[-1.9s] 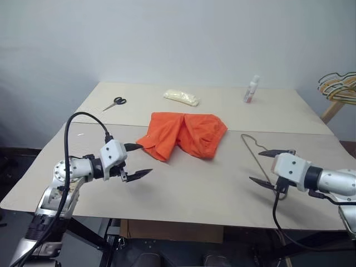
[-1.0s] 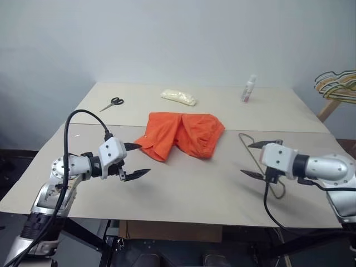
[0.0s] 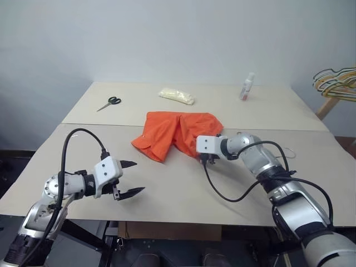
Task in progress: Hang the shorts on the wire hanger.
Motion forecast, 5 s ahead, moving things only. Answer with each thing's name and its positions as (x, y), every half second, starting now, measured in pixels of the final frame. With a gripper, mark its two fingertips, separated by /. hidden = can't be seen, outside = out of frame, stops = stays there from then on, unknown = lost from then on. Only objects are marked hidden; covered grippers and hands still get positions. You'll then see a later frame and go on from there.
orange shorts: (179, 134) (180, 135) (177, 136) (177, 136) (177, 136) (175, 136) (172, 161) (172, 173) (172, 178) (170, 178) (169, 179)
green wire hanger: (264, 161) (265, 161) (259, 159) (258, 159) (258, 159) (258, 159) (261, 161) (261, 161) (261, 161) (259, 160) (257, 159)
left gripper: (137, 164)/(145, 187) (136, 152)/(145, 174) (140, 146)/(150, 162) (149, 149)/(157, 167) (149, 155)/(155, 162) (134, 161)/(136, 164) (120, 198)/(122, 202) (120, 223)/(122, 230) (133, 184)/(131, 217) (144, 174)/(144, 206) (155, 163)/(157, 195)
right gripper: (201, 150)/(197, 157) (202, 155)/(201, 157) (204, 156)/(203, 159) (205, 157)/(204, 159) (205, 156)/(204, 159) (207, 156)/(206, 159) (221, 177)/(221, 180) (225, 190)/(225, 192) (251, 147)/(243, 167) (251, 154)/(245, 169) (251, 161)/(248, 171)

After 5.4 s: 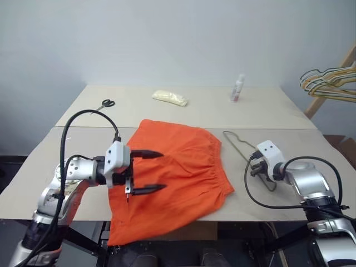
orange shorts: (168, 179) (166, 180) (164, 181) stops
green wire hanger: (255, 159) (239, 140) (217, 122) (196, 110) (177, 98) (173, 90) (175, 92) (198, 102) (236, 118) (259, 172) (258, 179)
left gripper: (164, 155)/(167, 186) (171, 131)/(176, 150) (180, 116)/(184, 125) (187, 105)/(188, 106) (162, 93)/(163, 95) (151, 85)/(152, 87) (154, 86)/(155, 89) (158, 105)/(161, 114) (162, 138)/(170, 157) (166, 159)/(166, 184) (165, 161)/(164, 188)
right gripper: (251, 166)/(250, 172) (239, 157)/(237, 161) (220, 146)/(219, 149) (208, 135)/(203, 141) (222, 139)/(213, 153) (212, 145)/(209, 160) (200, 152)/(199, 159) (214, 162)/(213, 164) (239, 171)/(238, 174) (269, 215)/(269, 217) (272, 222)/(272, 224)

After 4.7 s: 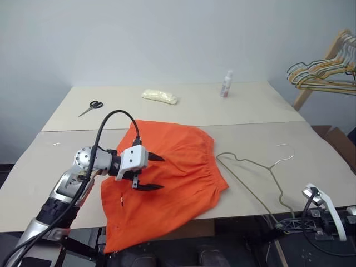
orange shorts: (161, 181) (164, 180) (164, 180) (164, 180) (165, 179) (165, 179) (177, 167) (168, 170) (164, 174) (163, 177) (163, 177)
green wire hanger: (261, 182) (256, 177) (253, 177) (249, 176) (239, 166) (230, 156) (230, 135) (208, 130) (196, 134) (193, 138) (192, 138)
left gripper: (165, 161)/(165, 187) (165, 161)/(164, 188) (163, 162)/(163, 188) (162, 163)/(162, 189) (164, 163)/(164, 189) (168, 162)/(169, 189) (168, 155)/(170, 181) (172, 86)/(178, 115) (169, 108)/(164, 134) (168, 125)/(168, 135) (168, 127)/(170, 133)
right gripper: (275, 224)/(275, 226) (271, 220)/(271, 223) (268, 217)/(268, 219) (265, 213)/(265, 216) (252, 201)/(252, 203) (239, 187)/(239, 189) (240, 172)/(240, 173) (230, 160)/(230, 162) (225, 158)/(225, 160) stops

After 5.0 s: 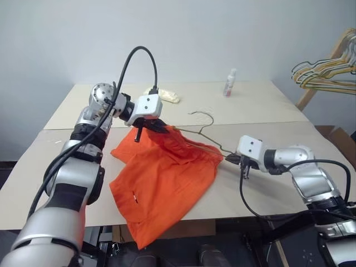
orange shorts: (163, 177) (159, 175) (155, 175) (156, 174) (168, 181) (172, 182) (176, 183) (188, 171) (189, 172) (190, 172) (189, 175)
green wire hanger: (192, 138) (187, 123) (185, 121) (183, 118) (172, 130) (173, 135) (175, 140) (186, 127) (189, 128) (192, 129) (191, 138)
left gripper: (169, 127)/(170, 132) (161, 117)/(162, 123) (160, 116)/(162, 123) (157, 115)/(159, 121) (142, 122)/(144, 129) (142, 125)/(145, 132) (143, 129)/(145, 137) (154, 115)/(156, 122) (157, 116)/(159, 123) (160, 117)/(162, 124) (161, 125)/(162, 132)
right gripper: (225, 157)/(225, 159) (251, 145)/(240, 159) (211, 157)/(199, 164) (203, 160)/(202, 162) (220, 162)/(219, 164) (223, 162)/(222, 164) (227, 162)/(227, 164) (238, 137)/(236, 140) (232, 133)/(228, 145) (226, 130)/(220, 149) (221, 134)/(213, 153)

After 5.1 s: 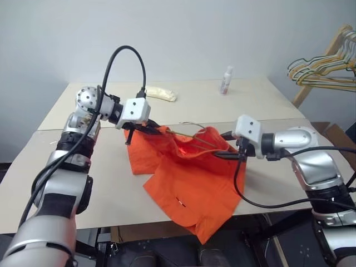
orange shorts: (189, 176) (189, 176) (198, 171) (248, 164) (300, 168) (327, 168) (331, 167) (331, 169) (329, 171) (327, 173) (331, 178)
green wire hanger: (191, 140) (194, 138) (214, 129) (286, 121) hidden hidden hidden hidden hidden hidden hidden
left gripper: (161, 127)/(162, 133) (162, 127)/(164, 133) (164, 93)/(169, 116) (173, 83)/(182, 110) (195, 78)/(209, 103) (204, 83)/(219, 106) (206, 86)/(221, 110) (207, 87)/(221, 112) (194, 93)/(208, 118) (172, 106)/(185, 128) (156, 118)/(169, 139)
right gripper: (220, 135)/(212, 154) (215, 145)/(211, 152) (236, 143)/(231, 148) (293, 145)/(289, 152) outside outside outside outside outside (334, 58)/(307, 67) (309, 62)/(281, 78)

